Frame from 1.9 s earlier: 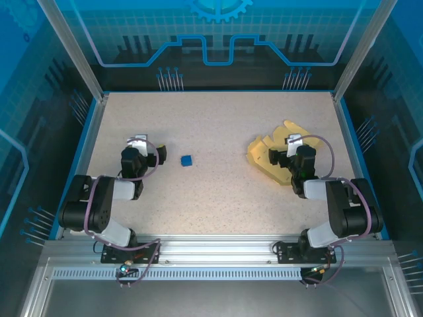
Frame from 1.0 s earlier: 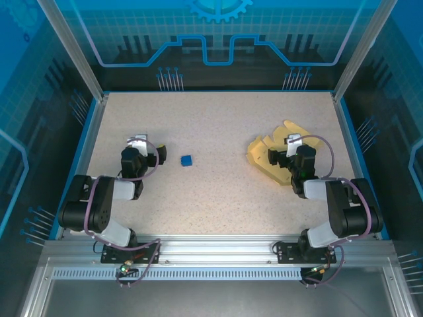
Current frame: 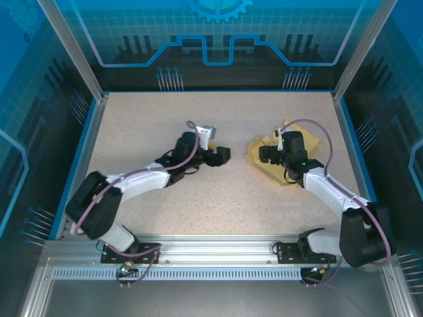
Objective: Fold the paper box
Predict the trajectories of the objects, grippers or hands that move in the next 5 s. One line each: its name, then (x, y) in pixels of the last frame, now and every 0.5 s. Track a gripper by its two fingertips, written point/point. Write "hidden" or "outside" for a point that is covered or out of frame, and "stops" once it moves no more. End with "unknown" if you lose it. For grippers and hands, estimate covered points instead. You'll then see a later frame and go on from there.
yellow paper box blank: (283, 153) (283, 153) (282, 152) (272, 146) (250, 134) (241, 139) (236, 141) (236, 139) (236, 136) (235, 133) (235, 129)
robot's left gripper: (214, 147)/(229, 150) (245, 162)/(254, 164) (248, 161)/(252, 161) (239, 147)/(239, 148) (222, 121)/(222, 121) (212, 119)/(213, 120) (212, 121)/(212, 121) (212, 120)/(212, 120) (212, 119)/(214, 122) (191, 113)/(207, 127) (179, 116)/(196, 125)
robot's right gripper: (264, 149)/(285, 148) (273, 150)/(296, 150) (274, 152)/(296, 152) (266, 140)/(288, 137) (248, 123)/(267, 106) (231, 147)/(241, 121) (225, 144)/(234, 121) (226, 134)/(232, 123) (242, 127)/(242, 126) (263, 121)/(263, 121) (269, 118)/(269, 118)

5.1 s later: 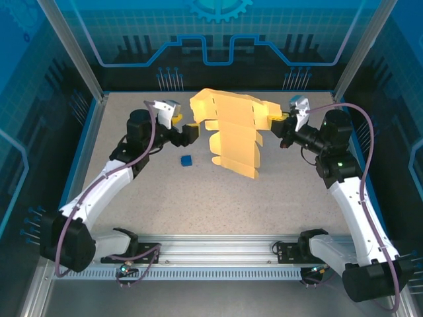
yellow paper box blank: (235, 128) (232, 128) (232, 128) (231, 133) (228, 140) (225, 147) (225, 147) (225, 150) (229, 160) (233, 165) (235, 163)
robot's left gripper: (182, 116)/(198, 125) (196, 107)/(207, 115) (203, 109)/(204, 110) (200, 113)/(200, 113) (200, 128)/(201, 128) (202, 137)/(203, 137) (203, 138)/(203, 138) (202, 137)/(202, 138) (190, 118)/(200, 128) (184, 137)/(197, 143) (200, 146)/(211, 154)
robot's right gripper: (269, 117)/(269, 117) (268, 116)/(269, 116) (271, 115)/(272, 115) (271, 119)/(280, 114) (254, 122)/(266, 106) (237, 123)/(242, 101) (237, 122)/(237, 112) (236, 119)/(236, 118) (243, 137)/(243, 137) (253, 143)/(253, 143) (254, 142)/(254, 142)

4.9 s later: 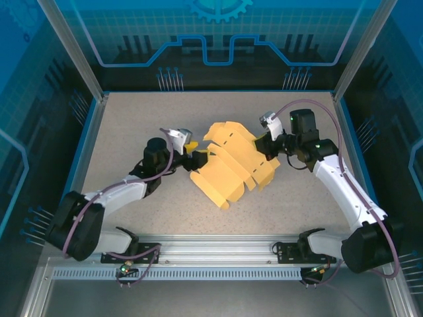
yellow paper box blank: (235, 163) (234, 164) (233, 166) (232, 168) (231, 170) (227, 171) (226, 171) (231, 173) (237, 174) stops
robot's left gripper: (197, 144)/(209, 152) (205, 140)/(215, 148) (214, 135)/(219, 141) (215, 143)/(216, 144) (213, 144)/(213, 144) (211, 144)/(211, 144) (210, 144)/(210, 144) (210, 141)/(213, 143) (198, 143)/(209, 146) (198, 164)/(210, 166) (214, 170)/(223, 174)
robot's right gripper: (254, 142)/(254, 142) (253, 142)/(254, 142) (252, 144)/(252, 144) (252, 144)/(252, 144) (249, 143)/(249, 143) (244, 141)/(244, 141) (242, 142)/(242, 141) (249, 142)/(249, 142) (257, 152)/(257, 152) stops

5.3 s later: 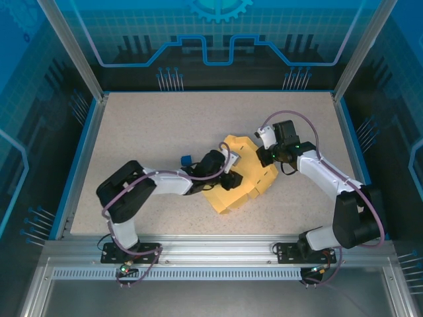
yellow paper box blank: (238, 174) (239, 174) (236, 174) (236, 174) (236, 174) (231, 173) (227, 173) (232, 173) (236, 174) stops
robot's left gripper: (235, 174)/(241, 178) (241, 179)/(244, 182) (242, 177)/(246, 180) (242, 177)/(245, 180) (232, 174)/(239, 178) (216, 163)/(225, 166) (202, 157)/(211, 158) (205, 156)/(215, 159) (217, 158)/(226, 164) (219, 157)/(229, 162) (221, 158)/(230, 163)
robot's right gripper: (259, 153)/(259, 153) (259, 153)/(259, 153) (252, 155)/(252, 155) (249, 157)/(249, 157) (255, 156)/(255, 156) (251, 154)/(251, 154) (245, 152)/(245, 151) (247, 151)/(247, 151) (254, 152)/(254, 152) stops

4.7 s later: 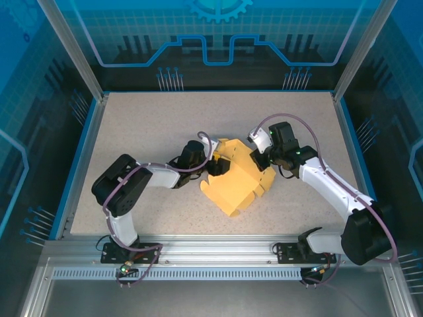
robot's left gripper: (220, 158)/(230, 163) (218, 156)/(228, 161) (217, 156)/(227, 161) (226, 162)/(233, 166) (230, 168)/(237, 174) (224, 165)/(232, 171) (222, 145)/(231, 151) (231, 149)/(236, 154) (228, 151)/(234, 157) (197, 139)/(210, 144) (185, 140)/(199, 141)
robot's right gripper: (253, 154)/(253, 154) (252, 154)/(253, 154) (252, 154)/(252, 154) (252, 155)/(252, 154) (252, 155)/(252, 154) (252, 154)/(252, 154) (251, 154)/(252, 154) (251, 154)/(251, 154) (251, 154)/(251, 154) (243, 152)/(243, 151) (243, 151)/(243, 151)

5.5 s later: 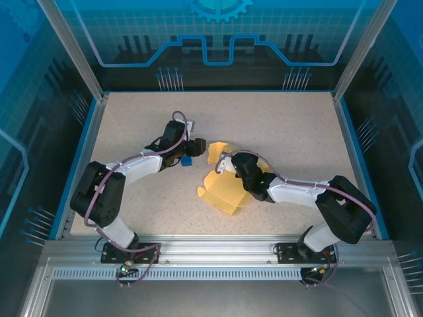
robot's left gripper: (188, 142)/(202, 144) (191, 142)/(204, 144) (200, 144)/(212, 146) (209, 148)/(220, 151) (214, 153)/(224, 157) (219, 152)/(229, 157) (222, 151)/(231, 157) (222, 152)/(232, 158) (225, 153)/(231, 157) stops

